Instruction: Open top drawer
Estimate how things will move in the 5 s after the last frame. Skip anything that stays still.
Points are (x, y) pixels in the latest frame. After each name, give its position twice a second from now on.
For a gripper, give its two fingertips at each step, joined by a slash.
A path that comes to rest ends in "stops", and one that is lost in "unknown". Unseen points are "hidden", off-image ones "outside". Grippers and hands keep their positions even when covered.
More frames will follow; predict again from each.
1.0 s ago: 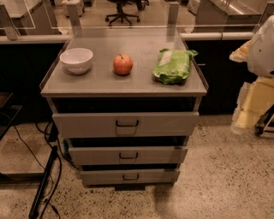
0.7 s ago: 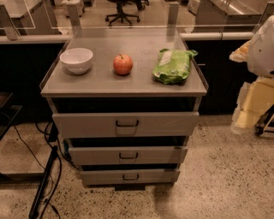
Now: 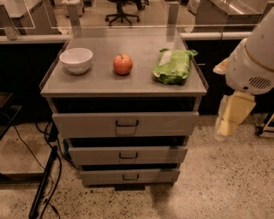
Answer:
robot gripper: (220, 138)/(214, 70) (210, 139)/(205, 79) (208, 143)/(203, 86) (192, 155)/(188, 100) (180, 159)/(179, 107) (171, 159)/(174, 110) (164, 158)/(170, 113) (159, 153)/(168, 112) (158, 147)/(168, 109) (159, 146)/(168, 110) (159, 148)/(167, 113)

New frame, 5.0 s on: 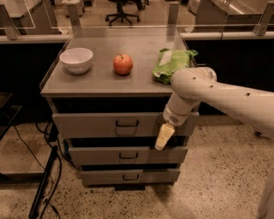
gray drawer with black handle: (126, 121) (126, 123) (126, 124) (125, 129) (125, 133) (126, 136) (126, 137) (126, 138) (126, 139) (125, 144) (125, 149)
robot gripper: (159, 148)/(167, 113) (158, 150)/(166, 116) (158, 153)/(166, 118) (161, 161)/(169, 124) (166, 168)/(173, 129) (171, 173)/(179, 134) (173, 177)/(180, 137) (173, 179)/(179, 138) (171, 180)/(178, 139) (175, 187)/(181, 145) (185, 201)/(187, 153)

